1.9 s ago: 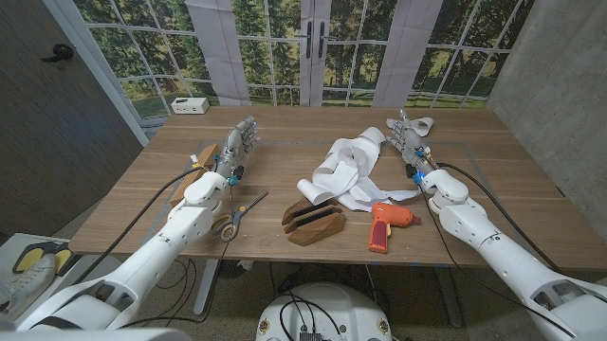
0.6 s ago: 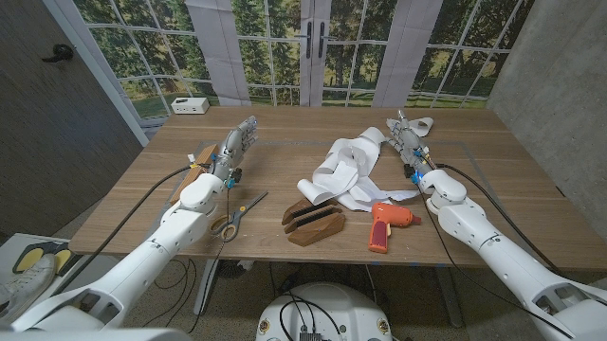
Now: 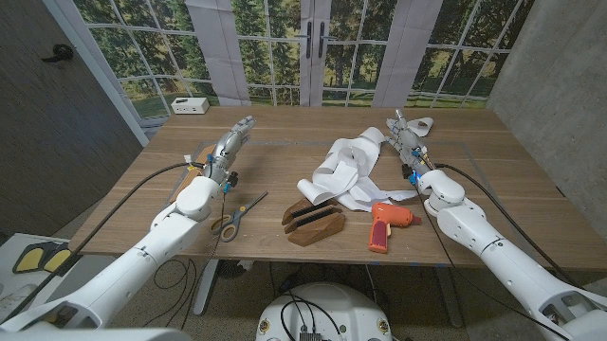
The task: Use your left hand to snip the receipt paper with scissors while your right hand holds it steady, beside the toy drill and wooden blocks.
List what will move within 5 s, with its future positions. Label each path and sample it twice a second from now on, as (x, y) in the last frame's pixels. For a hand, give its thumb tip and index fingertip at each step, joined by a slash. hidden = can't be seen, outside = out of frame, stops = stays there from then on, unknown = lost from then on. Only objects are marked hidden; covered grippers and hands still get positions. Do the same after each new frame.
left hand: (254, 120) (258, 131) (262, 137) (268, 140) (270, 143) (268, 146) (262, 156) (257, 163) (255, 167) (251, 173) (247, 179)
right hand: (397, 110)/(387, 121) (396, 108)/(387, 120) (398, 107)/(389, 120) (404, 105)/(396, 119) (410, 104)/(403, 119) (415, 105)/(406, 120) (418, 105)/(409, 122) (420, 106)/(411, 122) stops

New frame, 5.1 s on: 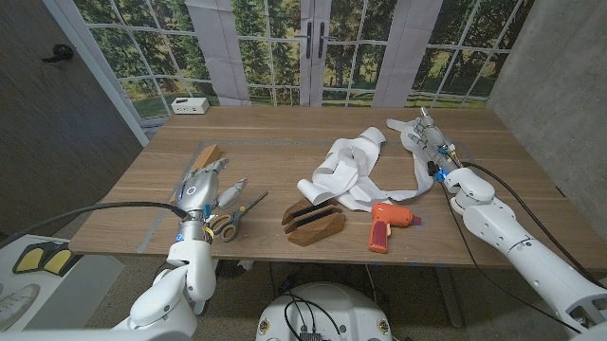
left hand: (247, 180) (244, 185) (243, 193) (243, 199) (244, 207) (244, 209) stops

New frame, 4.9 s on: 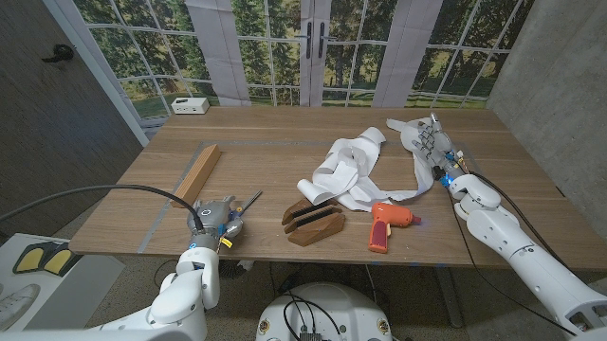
right hand: (433, 113)/(418, 130) (434, 114)/(418, 130) (434, 115)/(418, 130) (437, 115)/(420, 131) (439, 116)/(422, 131) (442, 116)/(425, 131) stops

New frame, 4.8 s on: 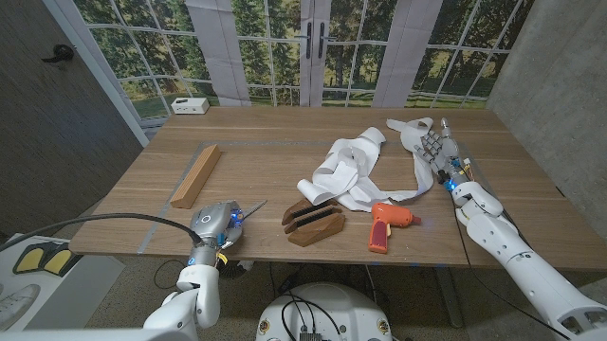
scissors with gray and yellow handles: (234, 221) (234, 220) (234, 217) (234, 212) (234, 203) (234, 194) (234, 187) (233, 179) (232, 175) (233, 172) (234, 169)
left hand: (240, 217) (241, 216) (241, 214) (241, 209) (240, 202) (238, 194) (237, 187) (235, 181) (235, 177) (236, 173) (237, 170)

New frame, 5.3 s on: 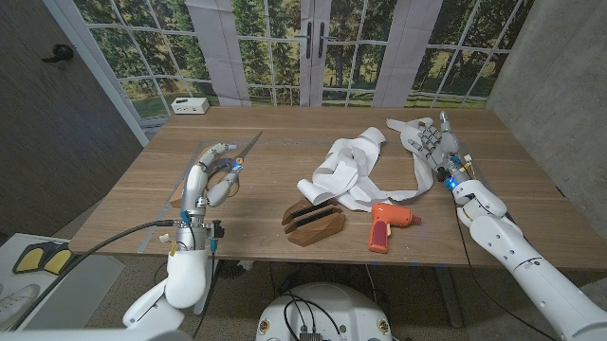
scissors with gray and yellow handles: (235, 167) (236, 161) (236, 154) (237, 146) (239, 136) (245, 126) (256, 121) (266, 119) (275, 117) (282, 116) (291, 115)
left hand: (238, 168) (239, 161) (240, 155) (241, 147) (242, 137) (249, 127) (259, 121) (268, 118) (278, 117) (286, 116) (293, 113)
right hand: (443, 112)/(419, 123) (443, 111)/(419, 123) (444, 111)/(419, 122) (444, 110)/(419, 122) (444, 109)/(420, 121) (441, 107)/(419, 120) (437, 108)/(416, 120) (435, 108)/(414, 121) (433, 109)/(412, 121) stops

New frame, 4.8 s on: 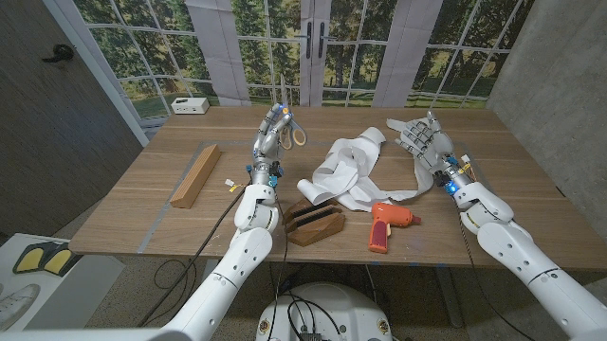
scissors with gray and yellow handles: (288, 116) (296, 114) (301, 112) (307, 110) (313, 107) (315, 106) (319, 107) (323, 108) (327, 108) (332, 109) (337, 108)
left hand: (290, 115) (298, 112) (303, 110) (309, 108) (314, 105) (316, 104) (320, 105) (324, 106) (328, 106) (333, 106) (337, 105)
right hand: (430, 112)/(410, 123) (431, 113)/(411, 123) (433, 114)/(414, 125) (436, 114)/(417, 124) (436, 116)/(416, 125) (431, 116)/(407, 126) (422, 118)/(397, 129) (413, 121)/(388, 133) (402, 124)/(378, 136) (395, 126)/(369, 137) (392, 126)/(364, 136)

